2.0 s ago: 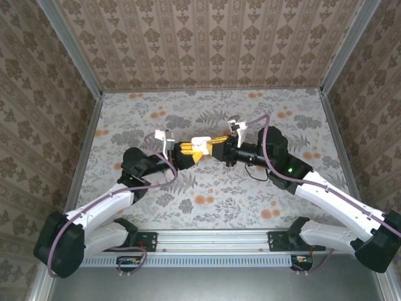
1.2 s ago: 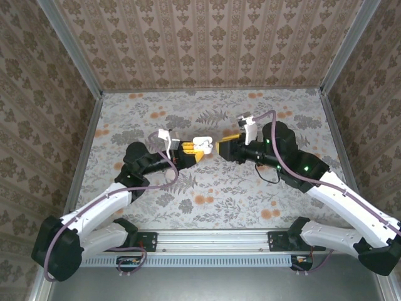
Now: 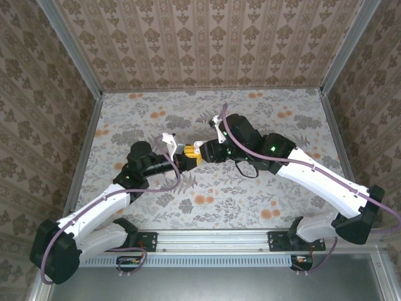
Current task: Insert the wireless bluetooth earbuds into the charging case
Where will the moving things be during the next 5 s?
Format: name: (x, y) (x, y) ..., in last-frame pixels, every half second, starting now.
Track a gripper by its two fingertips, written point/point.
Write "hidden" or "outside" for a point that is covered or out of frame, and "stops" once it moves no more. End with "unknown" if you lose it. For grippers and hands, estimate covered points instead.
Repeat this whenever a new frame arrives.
robot's left gripper: (201, 152)/(202, 155) (201, 153)/(203, 156) (202, 153)/(203, 156) (203, 155)/(204, 158) (203, 156)/(204, 160) (204, 157)/(205, 161) (205, 159)/(206, 162) (205, 158)/(206, 161) stops
robot's right gripper: (203, 149)/(214, 146) (207, 146)/(215, 144) (209, 148)/(213, 146) (209, 150)/(212, 149) (211, 153)/(213, 151) (210, 154)/(212, 152) (209, 159)/(211, 156) (212, 159)/(218, 151) (213, 155)/(220, 148) (213, 153)/(218, 148) (212, 157)/(217, 153)

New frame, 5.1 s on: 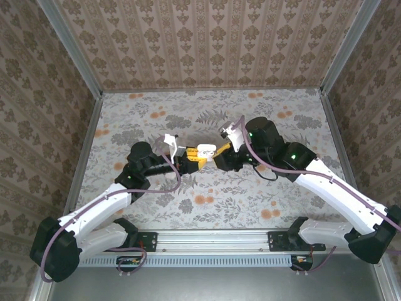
white rectangular charging case: (206, 153) (207, 153) (209, 154) (209, 156) (197, 140) (200, 139) (205, 143) stops
robot's left gripper: (204, 155)/(205, 159) (204, 155)/(205, 159) (208, 157)/(208, 161) (207, 155)/(208, 159) (195, 141)/(196, 143) (195, 136)/(197, 137) (205, 144)/(209, 144) (173, 131)/(182, 132) (141, 163)/(150, 159) stops
robot's right gripper: (212, 159)/(218, 153) (228, 139)/(237, 135) (213, 138)/(217, 139) (209, 147)/(211, 147) (227, 144)/(232, 143) (235, 151)/(243, 152) (232, 156)/(242, 157) (216, 166)/(228, 163) (169, 182)/(180, 170) (170, 181)/(181, 168) (173, 177)/(177, 169)

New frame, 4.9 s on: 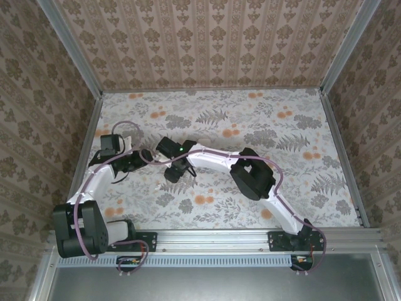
white rounded charging case: hidden hidden hidden (190, 162) (193, 153) (199, 140) (204, 132) (204, 130) (204, 129) (211, 133) (217, 146)
robot's left gripper: (143, 161)/(151, 157) (148, 156)/(154, 152) (179, 155)/(183, 154) (189, 158)/(192, 158) (192, 157)/(193, 157) (195, 135)/(196, 135) (203, 131)/(204, 131) (203, 131)/(203, 131) (203, 129)/(203, 129) (201, 134)/(204, 136) (197, 140)/(198, 150)
robot's right gripper: (172, 177)/(177, 169) (185, 176)/(189, 168) (189, 167)/(194, 158) (191, 166)/(196, 157) (193, 166)/(202, 152) (214, 137)/(227, 136) (207, 132)/(213, 134) (207, 129)/(212, 131) (207, 127)/(209, 128) (215, 128)/(217, 128) (220, 145)/(222, 143)

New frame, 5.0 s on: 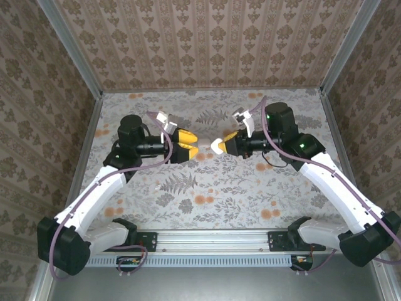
white rounded charging case: (217, 146) (215, 156) (214, 157) (210, 161) (203, 157) (201, 154) (199, 154) (196, 153) (178, 148) (150, 141) (140, 144)
robot's left gripper: (197, 140)/(198, 150) (215, 154)/(213, 165) (215, 161)/(215, 161) (209, 164)/(209, 166) (204, 157)/(204, 159) (202, 156)/(202, 158) (200, 156)/(200, 158) (195, 154)/(196, 156) (190, 151)/(190, 153) (152, 143)/(153, 144) (141, 145)/(143, 145)
robot's right gripper: (220, 145)/(222, 143) (217, 154)/(218, 152) (216, 157)/(217, 155) (218, 147)/(221, 142) (210, 158)/(214, 149) (207, 147)/(214, 141) (206, 146)/(213, 142) (208, 144)/(215, 140) (205, 147)/(215, 144) (191, 169)/(202, 169) (164, 180)/(171, 179)

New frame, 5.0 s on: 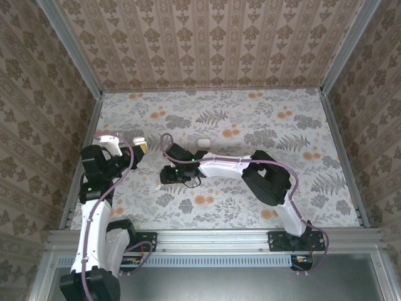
white rounded charging case: (140, 144) (138, 144) (138, 145) (137, 145) (142, 146) (159, 148) (164, 148) (170, 150) (174, 152) (179, 154) (184, 155)
white earbud: (158, 187) hidden hidden hidden hidden hidden (214, 180) (214, 180) hidden hidden hidden
robot's left gripper: (141, 145)/(143, 145) (140, 146)/(141, 146) (138, 147)/(140, 147) (139, 147)/(140, 147) (143, 148)/(144, 148) (159, 150)/(161, 151) (165, 150)/(167, 151) (171, 152)/(172, 153) (176, 155)/(177, 156) (180, 157)/(181, 159) (184, 157)/(185, 158)
robot's right gripper: (164, 180)/(171, 179) (157, 186)/(166, 184) (157, 188)/(165, 185) (161, 186)/(166, 184) (195, 179)/(198, 178) (215, 185)/(223, 180) (221, 168)/(231, 167) (214, 181)/(223, 182) (214, 178)/(219, 179) (215, 172)/(218, 172) (217, 160)/(219, 160)

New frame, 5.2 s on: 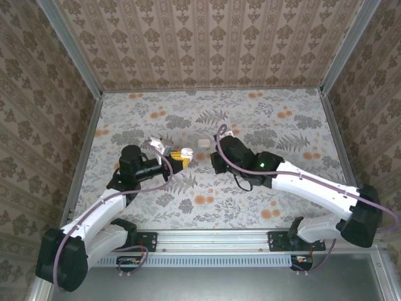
white rounded charging case: (186, 155) (189, 154) (192, 153) (194, 152) (195, 150) (195, 149) (194, 149) (194, 149) (193, 149) stops
white earbud: hidden hidden hidden (200, 148) (200, 145) (199, 145) (198, 146) (198, 146) (198, 148) (197, 163) (196, 178)
robot's left gripper: (186, 157)/(187, 159) (193, 155)/(194, 157) (195, 155)/(196, 157) (196, 155)/(197, 157) (196, 153)/(196, 155) (195, 152)/(196, 153) (195, 152)/(196, 153) (195, 152)/(196, 153) (194, 152)/(195, 154) (194, 153)/(194, 155) (191, 153)/(192, 154)
robot's right gripper: (214, 156)/(217, 155) (209, 148)/(211, 147) (203, 149)/(206, 148) (202, 148)/(204, 147) (202, 145)/(204, 143) (202, 146)/(204, 145) (200, 147)/(202, 146) (200, 147)/(201, 146) (199, 148)/(203, 146) (198, 149)/(203, 148) (199, 152)/(204, 150)

